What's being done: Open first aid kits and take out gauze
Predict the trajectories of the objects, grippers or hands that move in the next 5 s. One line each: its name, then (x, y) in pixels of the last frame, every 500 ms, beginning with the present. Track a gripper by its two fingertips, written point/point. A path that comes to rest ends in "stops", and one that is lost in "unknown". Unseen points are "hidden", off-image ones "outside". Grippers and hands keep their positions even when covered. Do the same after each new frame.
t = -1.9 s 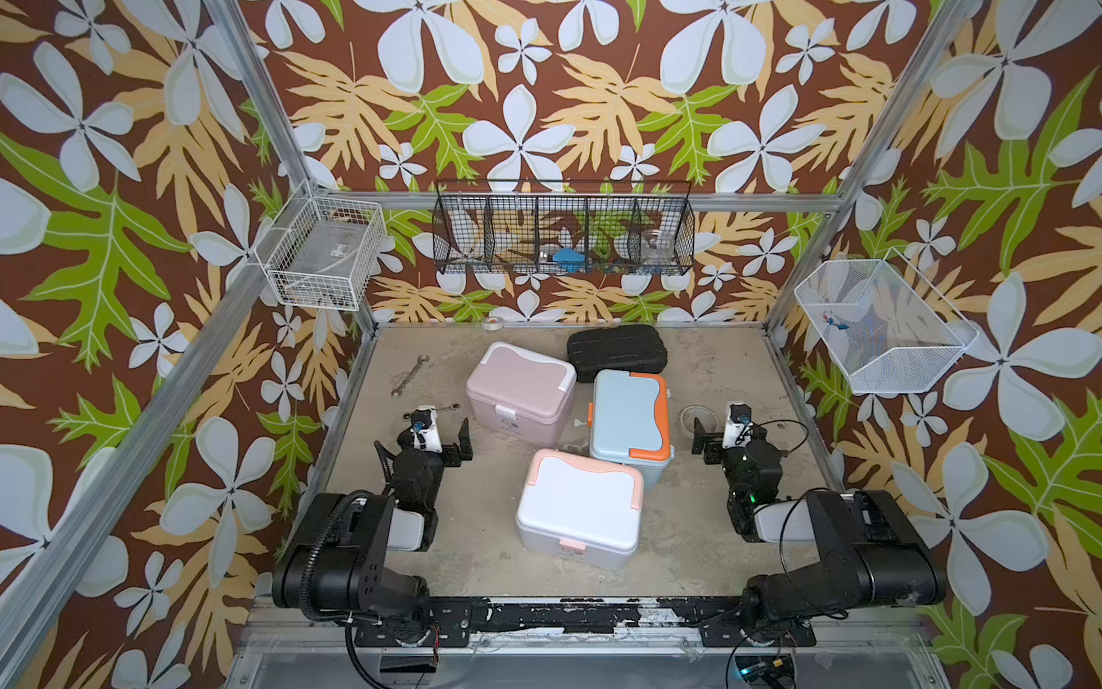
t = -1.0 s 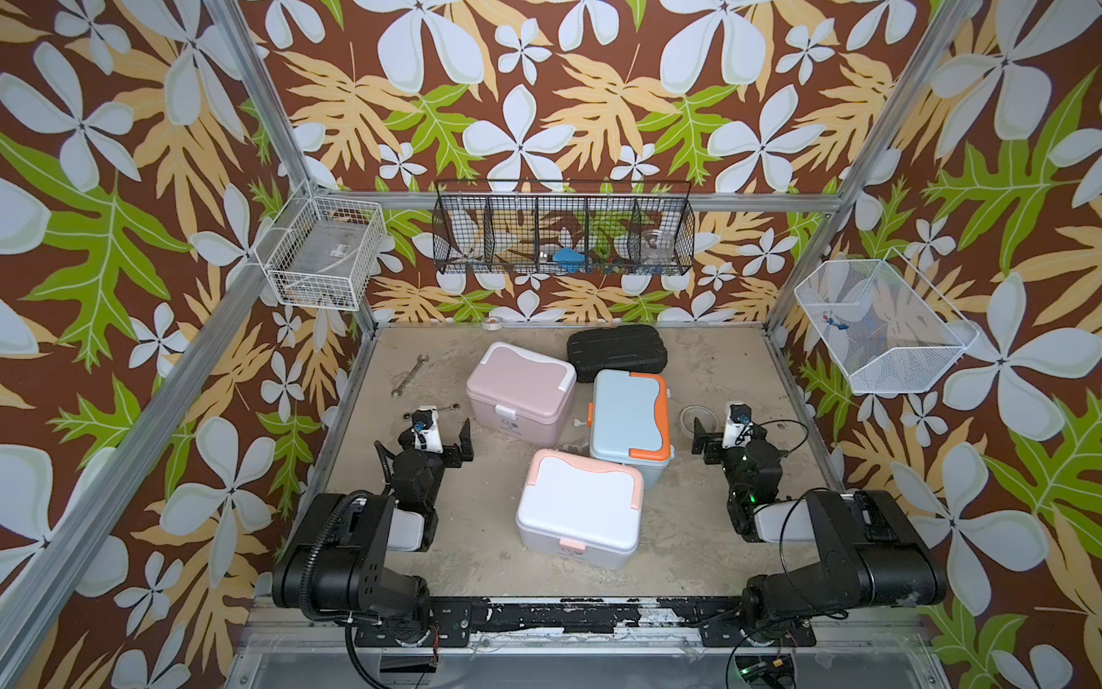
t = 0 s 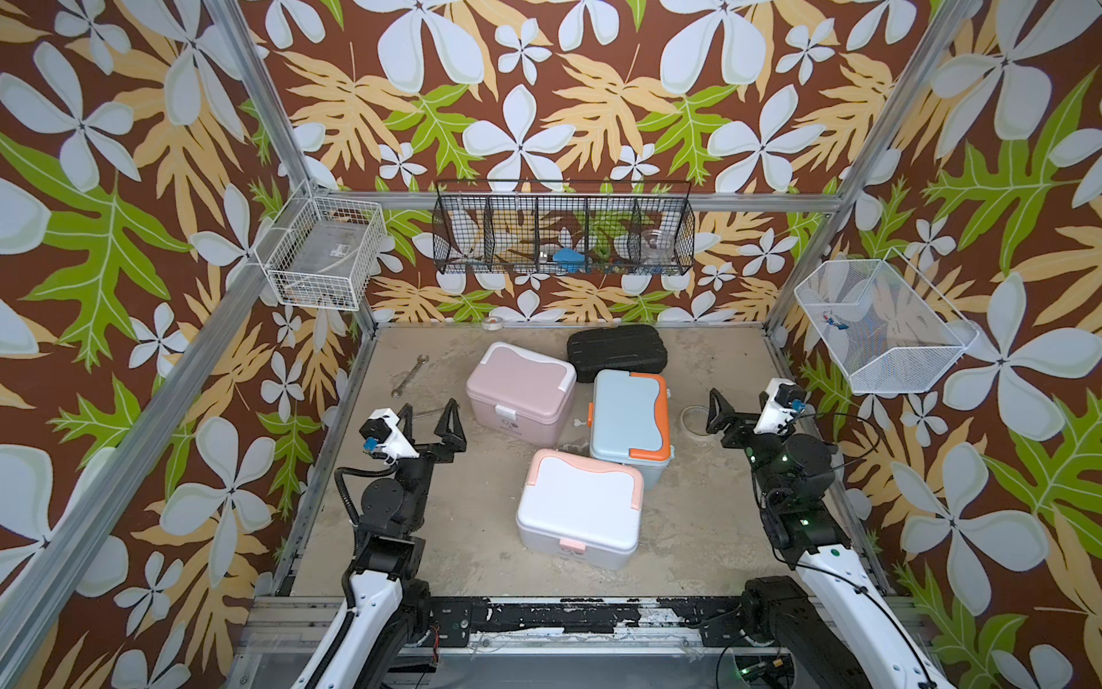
white first aid box with peach handle: (580, 506) (580, 506) (580, 506) (580, 506) (580, 506) (582, 506) (583, 505) (591, 496) (603, 481) (614, 469) (615, 469)
blue first aid box with orange handle: (630, 424) (630, 424) (630, 424) (630, 424) (630, 424) (630, 424) (630, 424) (640, 419) (655, 411) (668, 405) (668, 405)
robot's left gripper: (410, 405)/(452, 400) (466, 456)/(484, 436) (473, 481)/(491, 456) (465, 525)/(491, 496) (481, 545)/(505, 516) (495, 543)/(518, 513) (530, 558)/(560, 533) (558, 496)/(586, 472) (569, 442)/(601, 425) (519, 432)/(554, 415) (506, 396)/(538, 377)
robot's right gripper: (714, 390)/(760, 394) (700, 419)/(738, 426) (669, 444)/(698, 445) (656, 470)/(681, 471) (634, 485)/(658, 482) (626, 486)/(651, 482) (625, 485)/(650, 481) (627, 489)/(652, 483) (631, 481)/(658, 476) (634, 459)/(667, 456) (630, 456)/(663, 452)

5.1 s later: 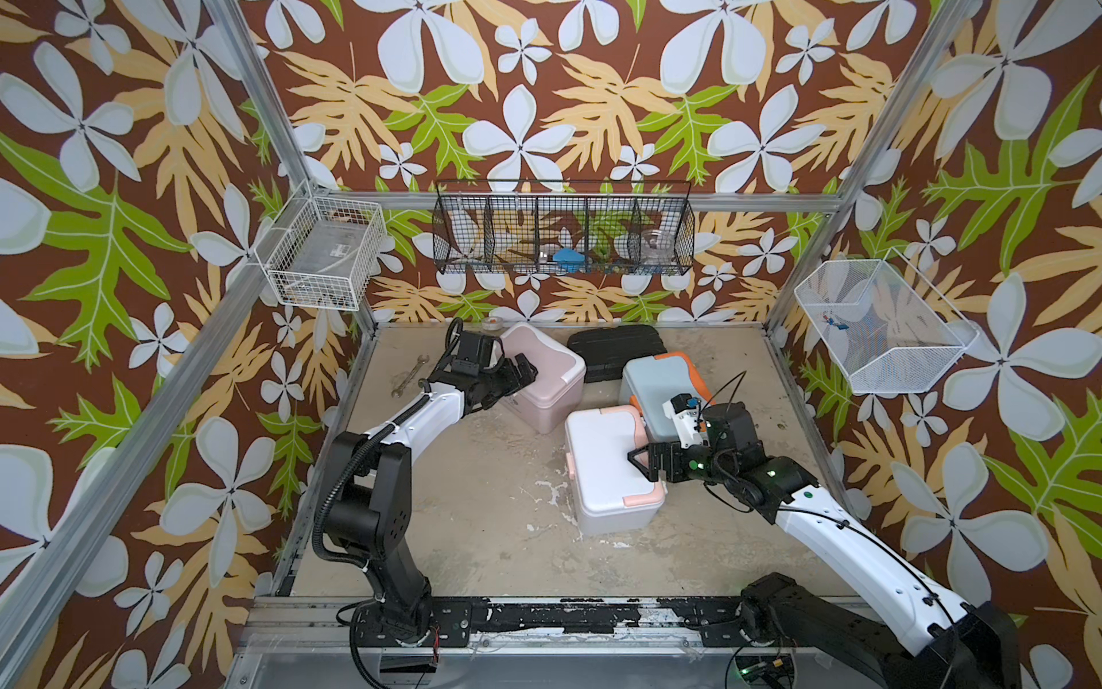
white first aid box with peach handle: (615, 469) (615, 469) (610, 470) (603, 472) (603, 469) (600, 467) (592, 467) stops
robot's left gripper: (507, 390)/(538, 371) (497, 417)/(529, 399) (516, 461)/(540, 441) (550, 471)/(567, 452) (561, 472)/(567, 453) (560, 465)/(566, 451) (549, 468)/(558, 454) (536, 461)/(546, 446) (515, 457)/(538, 440) (518, 462)/(546, 448) (517, 463)/(546, 453)
robot's right gripper: (629, 455)/(662, 451) (625, 453)/(658, 449) (619, 464)/(644, 460) (618, 472)/(638, 470) (618, 469)/(638, 467) (619, 462)/(639, 460) (608, 460)/(630, 456) (603, 454)/(627, 449) (610, 460)/(641, 453) stops

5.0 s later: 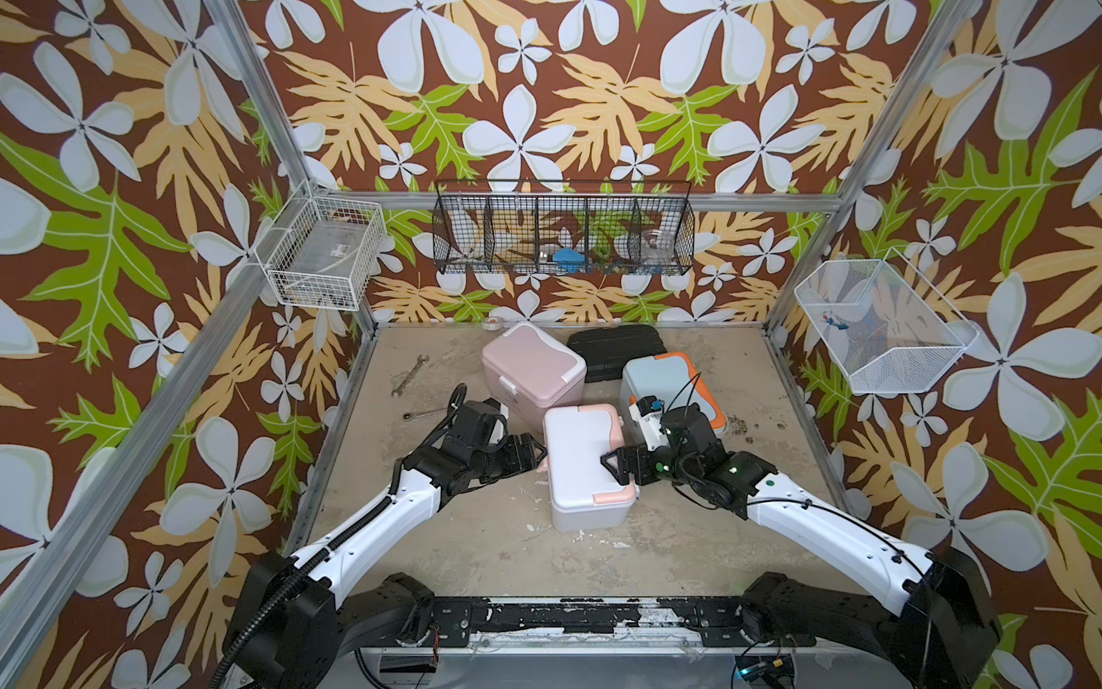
robot's left gripper: (517, 463)/(546, 453) (505, 473)/(533, 463) (523, 448)/(552, 436) (542, 458)/(564, 444) (544, 459)/(566, 445) (546, 457)/(567, 443) (559, 438)/(576, 423) (600, 418)/(618, 404) (653, 417)/(674, 406) (648, 427)/(671, 417) (607, 424)/(637, 418)
robot's right gripper: (604, 462)/(637, 454) (604, 461)/(637, 454) (615, 465)/(643, 458) (614, 466)/(630, 461) (612, 468)/(628, 463) (609, 468)/(626, 463) (608, 457)/(640, 447) (627, 441)/(660, 429) (635, 446)/(666, 435) (659, 445)/(686, 441) (664, 449)/(691, 446)

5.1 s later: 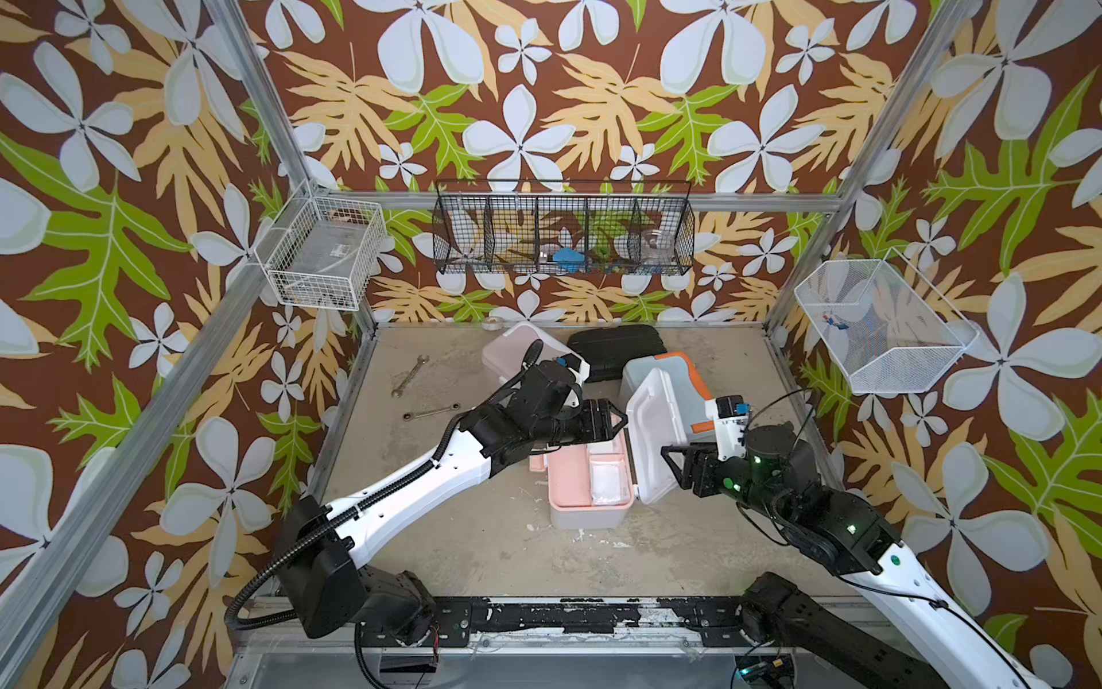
white gauze packet: (604, 436) (604, 436) (604, 436) (594, 425) (522, 412) (411, 415) (384, 430) (375, 438) stops
robot's left gripper: (596, 424)/(626, 420) (576, 424)/(593, 424) (580, 433)/(593, 433) (588, 427)/(589, 427) (491, 399)/(492, 398) (389, 418)/(389, 417) (365, 432)/(365, 430) (364, 437)/(365, 434) (359, 446)/(370, 417) (389, 415)/(413, 380) (484, 407)/(516, 389)

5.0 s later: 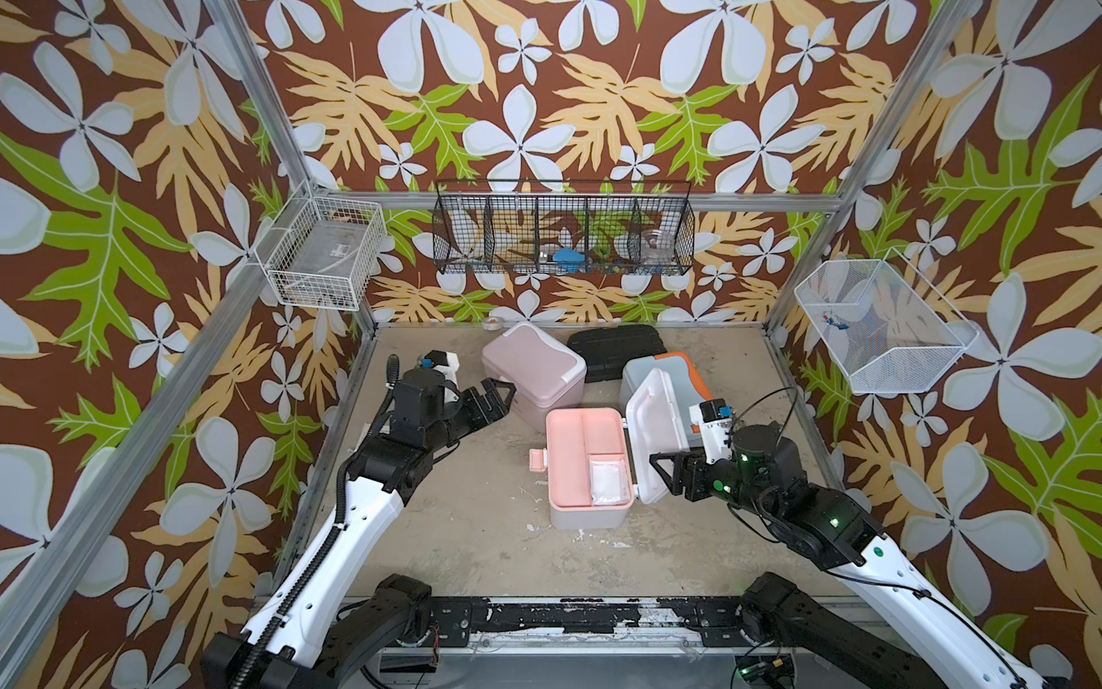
white gauze packet: (608, 481) (608, 481) (608, 481) (608, 481) (590, 463) (528, 421) (446, 430) (432, 445) (432, 440) (432, 439) hidden
robot's left gripper: (484, 407)/(516, 389) (546, 460)/(576, 457) (577, 482)/(600, 483) (586, 487)/(592, 488) (593, 468)/(594, 468) (500, 420)/(501, 420) (430, 441)/(431, 440) (424, 458)/(424, 457) (428, 455)/(429, 454) (426, 459)/(430, 444) (419, 454)/(439, 414)

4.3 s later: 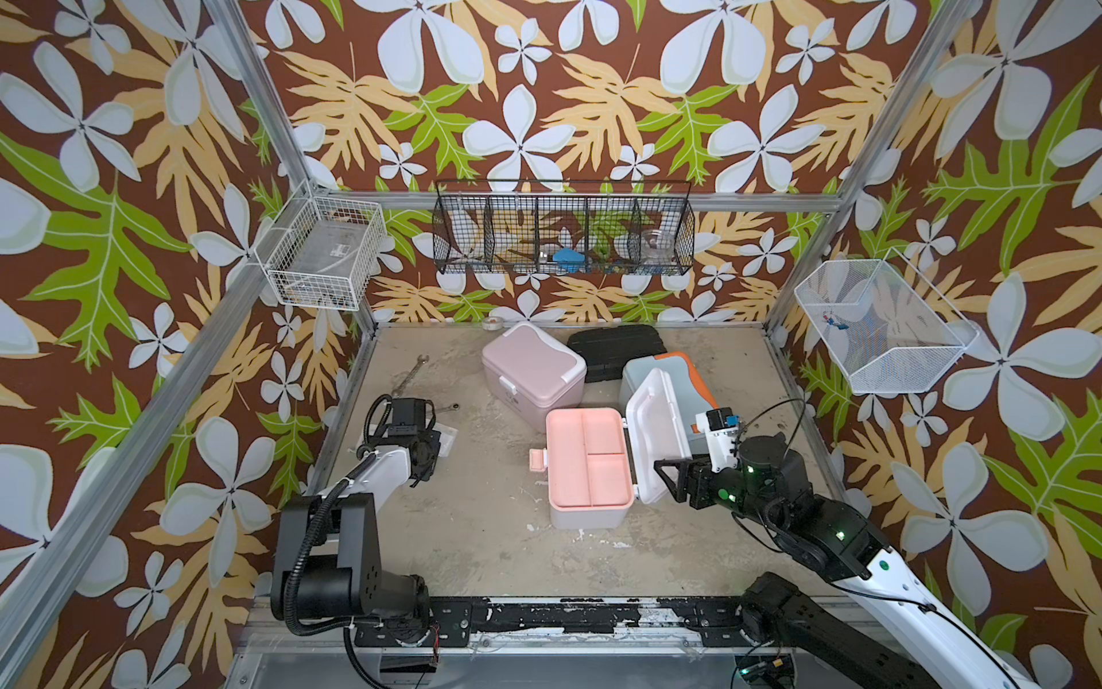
robot's left gripper: (427, 457)/(429, 450) (419, 458)/(430, 427) (441, 443)/(469, 410) (499, 436)/(534, 418) (535, 446)/(575, 440) (546, 461)/(585, 462) (548, 463)/(581, 462) (563, 466)/(590, 466) (581, 478)/(606, 482) (584, 478)/(595, 480) (587, 473)/(589, 474)
robot's right gripper: (655, 464)/(682, 459) (655, 465)/(682, 460) (651, 466)/(681, 461) (653, 458)/(691, 453) (660, 454)/(699, 449) (660, 452)/(700, 448) (661, 446)/(700, 446) stops

